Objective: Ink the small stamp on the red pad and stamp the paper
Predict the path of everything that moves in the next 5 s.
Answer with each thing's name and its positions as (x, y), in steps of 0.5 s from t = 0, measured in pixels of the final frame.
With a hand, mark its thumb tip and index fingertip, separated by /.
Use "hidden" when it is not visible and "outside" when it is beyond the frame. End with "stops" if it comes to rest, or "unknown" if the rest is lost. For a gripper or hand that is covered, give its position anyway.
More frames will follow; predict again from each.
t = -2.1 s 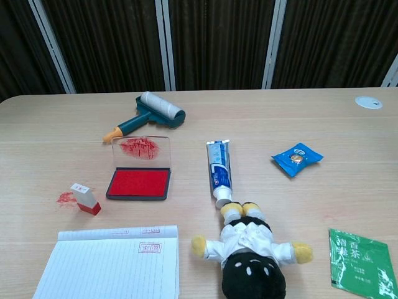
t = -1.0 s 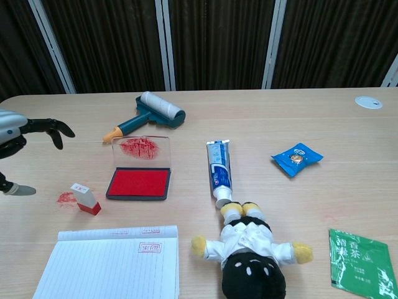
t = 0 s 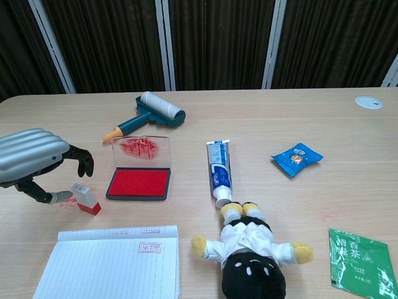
small white and red stamp: (86, 199) (86, 199) (86, 199) (87, 195) (102, 180) (126, 160) (129, 165) (129, 172) stops
silver and black robot hand: (71, 194)/(89, 174) (77, 198)/(93, 182) (80, 197)/(90, 186) (81, 192)/(87, 183) (96, 177)/(100, 168) (122, 155)/(125, 146) (126, 160)/(129, 151) (127, 167)/(130, 158) (127, 171)/(131, 162) (126, 176)/(130, 164) (124, 171)/(128, 159)

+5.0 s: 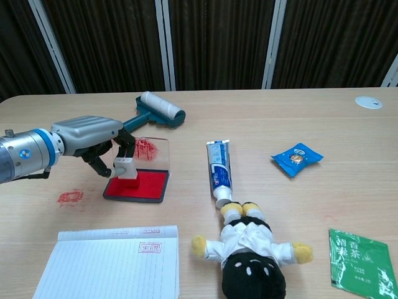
small white and red stamp: (127, 173) (112, 183) (97, 218) (99, 231) (107, 234) (111, 237) (109, 240) (109, 240) (108, 239) (104, 225) (90, 205)
silver and black robot hand: (124, 171)/(128, 159) (107, 182)/(114, 169) (91, 217)/(100, 204) (94, 232)/(101, 218) (102, 235)/(109, 221) (106, 238)/(113, 225) (104, 242)/(112, 229) (106, 244)/(113, 230) (105, 244)/(112, 230) (100, 228)/(106, 214) (86, 207)/(91, 192)

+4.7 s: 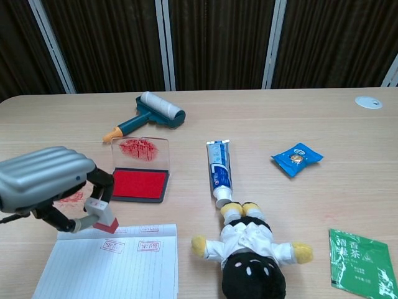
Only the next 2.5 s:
small white and red stamp: (101, 216) (83, 198) (69, 184) (73, 188) (72, 191) (72, 192)
silver and black robot hand: (97, 218)/(103, 203) (79, 199)/(84, 185) (66, 185)/(69, 171) (70, 189)/(73, 175) (68, 193)/(72, 180) (62, 198)/(78, 171)

